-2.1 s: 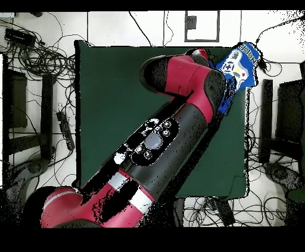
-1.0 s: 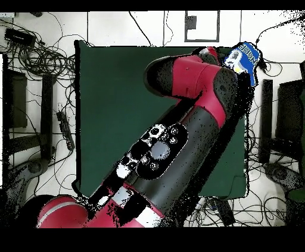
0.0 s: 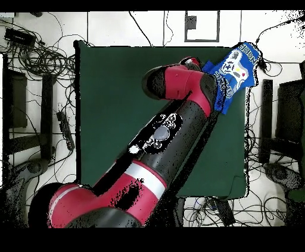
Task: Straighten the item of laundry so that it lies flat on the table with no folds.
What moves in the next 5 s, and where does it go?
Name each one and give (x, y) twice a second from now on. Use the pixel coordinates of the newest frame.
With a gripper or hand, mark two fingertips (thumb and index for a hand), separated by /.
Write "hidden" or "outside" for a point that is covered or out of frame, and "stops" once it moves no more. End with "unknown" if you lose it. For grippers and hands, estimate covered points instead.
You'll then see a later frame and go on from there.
gripper: (207, 64)/(212, 73) (199, 74)/(204, 82) (196, 78)/(201, 86) (196, 85)/(201, 93) (195, 90)/(200, 97) (196, 91)/(201, 98) (203, 92)/(208, 100) (209, 88)/(214, 96) (209, 84)/(214, 92) (202, 81)/(207, 90) (199, 79)/(204, 88)

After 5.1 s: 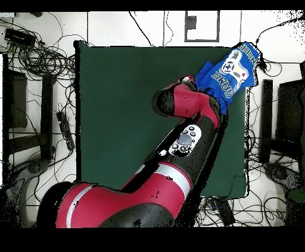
blue printed T-shirt: (226, 79) (226, 79) (226, 79) (226, 79) (226, 79) (226, 79) (226, 79) (224, 80) (220, 82) (214, 84) (203, 88)
human hand: outside outside outside outside outside outside outside outside (26, 28)/(22, 30) (27, 41)/(23, 43) (29, 39)/(24, 41)
gripper: (199, 79)/(204, 88) (201, 81)/(206, 89) (205, 89)/(210, 97) (205, 96)/(210, 103) (204, 96)/(209, 103) (206, 95)/(211, 102) (203, 98)/(208, 105) (193, 100)/(198, 107) (187, 100)/(192, 107) (181, 100)/(186, 107) (167, 105)/(172, 112)

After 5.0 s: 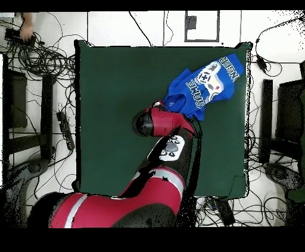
blue printed T-shirt: (203, 88) (185, 95) (169, 100) stops
gripper: (167, 105)/(172, 112) (146, 110)/(152, 116) (131, 114)/(136, 121) (144, 110)/(150, 118) (165, 99)/(170, 108) (187, 97)/(192, 106) (199, 104)/(204, 113) (193, 111)/(198, 119) (190, 114)/(194, 121) (191, 111)/(196, 118) (192, 109)/(197, 117)

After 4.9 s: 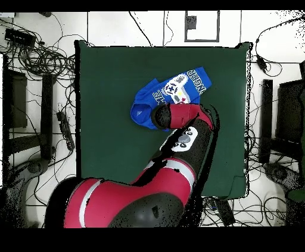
blue printed T-shirt: (170, 99) (173, 97) (178, 95) (183, 93) (187, 92) (197, 89) stops
gripper: (191, 110)/(196, 117) (199, 104)/(205, 111) (208, 98)/(214, 104) (211, 97)/(217, 103) (219, 93)/(225, 99) (229, 86)/(235, 93) (230, 86)/(237, 93) (234, 96)/(240, 104) (222, 84)/(228, 91) (211, 83)/(215, 91) (189, 81)/(194, 89)

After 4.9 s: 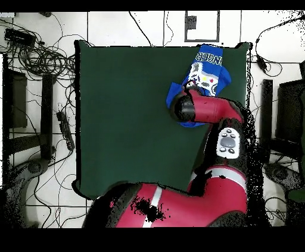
blue printed T-shirt: (199, 88) (199, 88) (199, 88) (199, 88) (199, 88) (199, 88) (199, 88) (199, 88) (199, 88) (195, 89) (177, 88)
gripper: (196, 83)/(201, 90) (174, 79)/(179, 86) (170, 79)/(175, 86) (172, 80)/(177, 88) (173, 81)/(177, 88) (177, 85)/(177, 85) (176, 85)/(176, 85) (176, 86)/(176, 86) (175, 87)/(175, 87) (163, 93)/(163, 93) (144, 87)/(144, 87)

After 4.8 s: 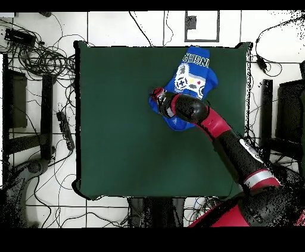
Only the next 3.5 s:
blue printed T-shirt: (185, 90) (165, 84) (157, 77) (156, 69) (153, 67) (153, 67) (164, 64) (193, 54)
gripper: (150, 95)/(150, 95) (133, 81)/(133, 81) (131, 71)/(131, 71) (148, 57)/(148, 57) (135, 65)/(135, 65) (164, 52)/(164, 52) (178, 49)/(178, 49) (211, 47)/(211, 47)

